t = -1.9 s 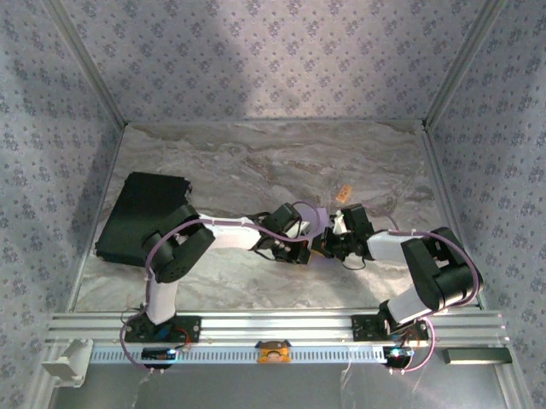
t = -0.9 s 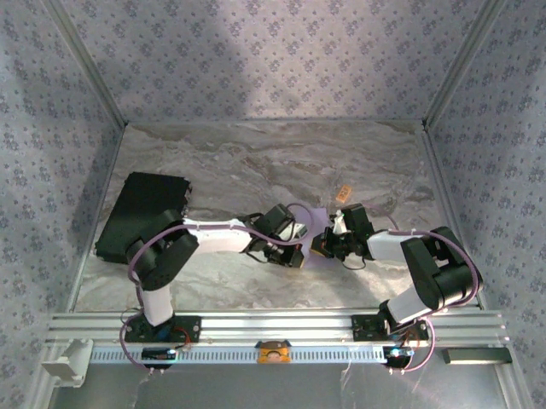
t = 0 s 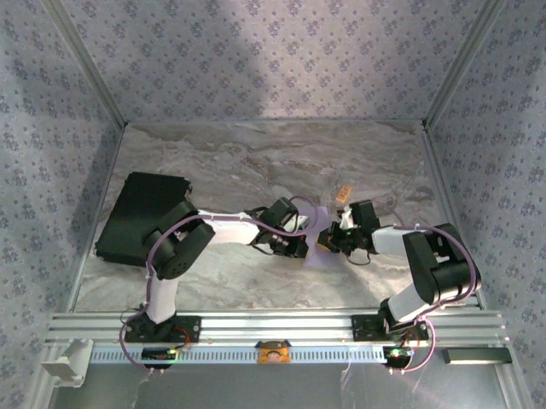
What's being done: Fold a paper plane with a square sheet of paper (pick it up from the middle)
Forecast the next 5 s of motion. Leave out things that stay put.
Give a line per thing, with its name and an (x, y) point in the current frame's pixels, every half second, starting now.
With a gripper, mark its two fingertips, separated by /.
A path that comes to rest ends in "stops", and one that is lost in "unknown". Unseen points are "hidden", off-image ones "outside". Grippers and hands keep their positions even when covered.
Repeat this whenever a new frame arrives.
robot's left gripper: (305, 256)/(305, 256) (307, 256)/(307, 256) (305, 243)/(306, 243) (309, 235)/(310, 235) (305, 245)/(305, 245) stops
robot's right gripper: (317, 242)/(318, 242) (330, 231)/(331, 231) (338, 232)/(341, 234) (331, 249)/(337, 254) (325, 253)/(334, 259) (324, 256)/(334, 262) (318, 242)/(328, 249) (320, 235)/(328, 242) (320, 235)/(327, 241) (322, 235)/(326, 238) (323, 235)/(324, 236)

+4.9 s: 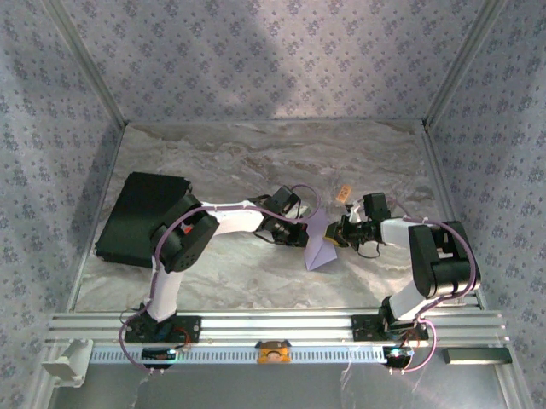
folded lavender paper: (319, 239) (318, 235) (322, 232) (326, 236) hidden (329, 235) (302, 237) (288, 239) stops
robot's left gripper: (305, 246)/(305, 246) (296, 237)/(300, 238) (272, 226)/(282, 227) (242, 219)/(269, 217) (225, 217)/(254, 213) (213, 217)/(242, 211) (205, 218)/(234, 211) (210, 221)/(238, 215) (241, 228)/(256, 224) (255, 235)/(269, 230) (266, 237)/(275, 233)
robot's right gripper: (323, 235)/(324, 236) (325, 231)/(325, 232) (328, 230)/(328, 230) (330, 234)/(331, 234) (339, 226)/(339, 226) (331, 228)/(331, 228) (293, 233)/(295, 233) (277, 234)/(288, 232) (305, 239)/(307, 239) (302, 244)/(303, 244) (302, 244)/(303, 245)

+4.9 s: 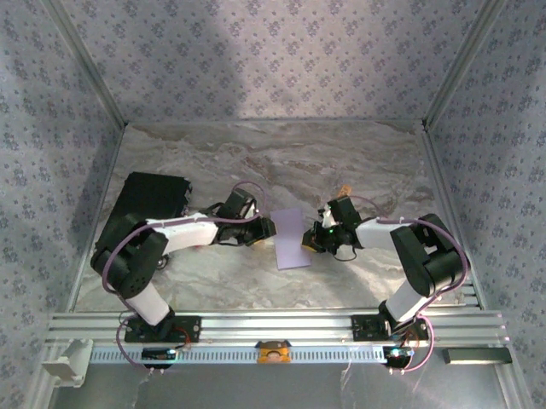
robot's left gripper: (264, 237)/(274, 233) (271, 239)/(279, 235) (275, 238)/(282, 234) (272, 239)/(281, 235) (272, 240)/(280, 235) (273, 240)/(280, 236) (275, 240)/(282, 236) (279, 239)/(285, 235) (275, 239)/(282, 236) (276, 239)/(278, 238) (276, 238)/(276, 238)

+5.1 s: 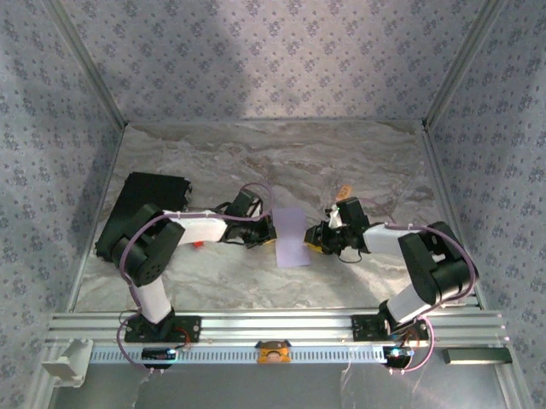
robot's left gripper: (275, 238)/(275, 238) (274, 232)/(274, 232) (275, 232)/(275, 232) (275, 232)/(275, 232) (275, 232)/(275, 232) (275, 232)/(275, 232) (270, 234)/(275, 231) (257, 229)/(267, 224) (262, 223)/(268, 219) (278, 215)/(281, 214) (286, 236)/(287, 235)
robot's right gripper: (304, 240)/(309, 244) (297, 236)/(310, 234) (280, 267)/(290, 251) (281, 263)/(288, 250) (284, 259)/(289, 252) (283, 259)/(287, 253) (286, 256)/(286, 255) (283, 256)/(284, 256) (279, 255)/(280, 255) (279, 262)/(280, 262) (282, 263)/(282, 263)

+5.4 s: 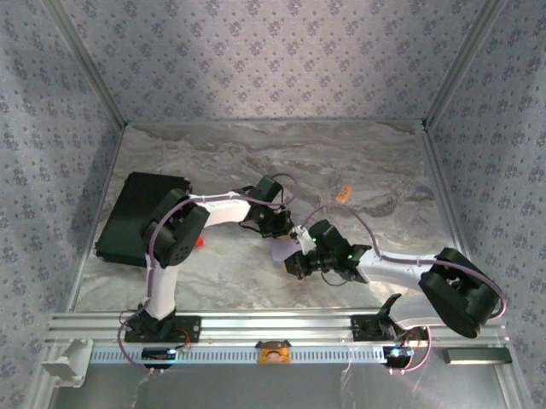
robot's right gripper: (284, 265)/(284, 265) (290, 256)/(290, 256) (291, 257)/(291, 257) (293, 254)/(294, 253) stops

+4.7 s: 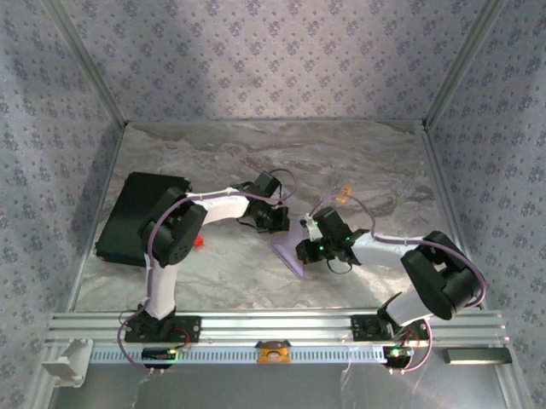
robot's left gripper: (287, 231)/(287, 231) (287, 231)/(287, 231) (283, 224)/(287, 223) (286, 240)/(286, 240) (290, 247)/(290, 247) (287, 251)/(287, 251) stops

